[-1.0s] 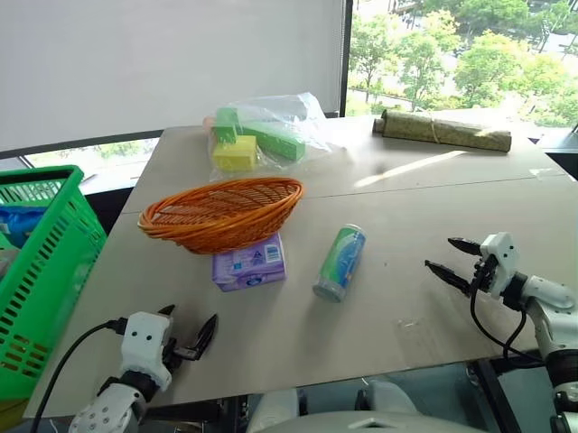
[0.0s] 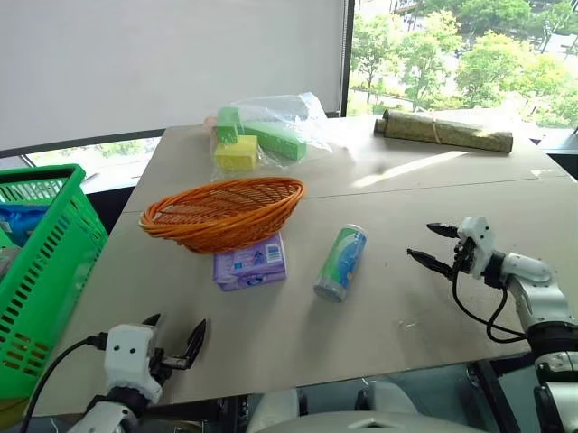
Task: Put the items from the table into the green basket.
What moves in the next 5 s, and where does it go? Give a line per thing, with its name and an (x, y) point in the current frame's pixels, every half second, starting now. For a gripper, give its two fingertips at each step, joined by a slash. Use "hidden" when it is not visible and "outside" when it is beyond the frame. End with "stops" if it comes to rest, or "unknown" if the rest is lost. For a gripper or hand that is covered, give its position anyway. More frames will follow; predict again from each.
orange wicker basket: (222, 214) (241, 207) (250, 204) (311, 174) (385, 137) (433, 155) (446, 163) (450, 162) (444, 161) (439, 161) (446, 163)
purple tissue pack: (249, 260) (263, 253) (270, 249) (263, 251) (254, 254) (231, 266) (239, 261) (245, 257) (224, 235) (150, 157) hidden
green and blue can: (340, 262) (353, 263) (359, 264) (355, 264) (348, 263) (325, 262) (332, 262) (334, 261) (329, 261) (326, 261) (332, 261)
left gripper: (160, 314)/(205, 318) (127, 311)/(182, 324) (122, 315)/(181, 330) (163, 280)/(215, 300) (211, 233)/(253, 258) (223, 222)/(260, 243) (211, 259)/(244, 280) (228, 259)/(253, 279) (214, 241)/(227, 253) (134, 168)/(144, 181) outside
right gripper: (426, 225)/(407, 251) (337, 184)/(333, 228) (293, 187)/(301, 234) (343, 171)/(349, 204) (404, 149)/(406, 168) (436, 141)/(430, 173) (402, 170)/(390, 210) (389, 206)/(383, 245) (380, 202)/(375, 243) (341, 167)/(343, 216) (340, 134)/(334, 181)

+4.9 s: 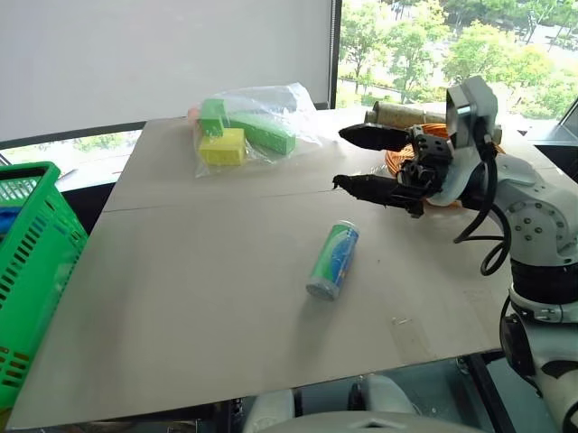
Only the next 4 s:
orange wicker basket: (446, 162) (444, 163) (435, 162) (425, 162) (408, 163) (415, 158) (433, 159) (437, 162) (445, 165)
green and blue can: (332, 261) (331, 261) (324, 261) (324, 263) (323, 266) (123, 192) hidden hidden hidden
left gripper: outside outside (280, 243)/(309, 252) (305, 268)/(336, 274) (309, 272)/(331, 281) (115, 206)/(142, 216) outside outside (18, 209)/(74, 204)
right gripper: (339, 133)/(333, 180) (355, 149)/(348, 194) (410, 212)/(404, 250) (419, 232)/(413, 272) (420, 235)/(413, 275) (375, 182)/(373, 231) (347, 142)/(353, 196) (342, 141)/(347, 194) (355, 153)/(349, 197)

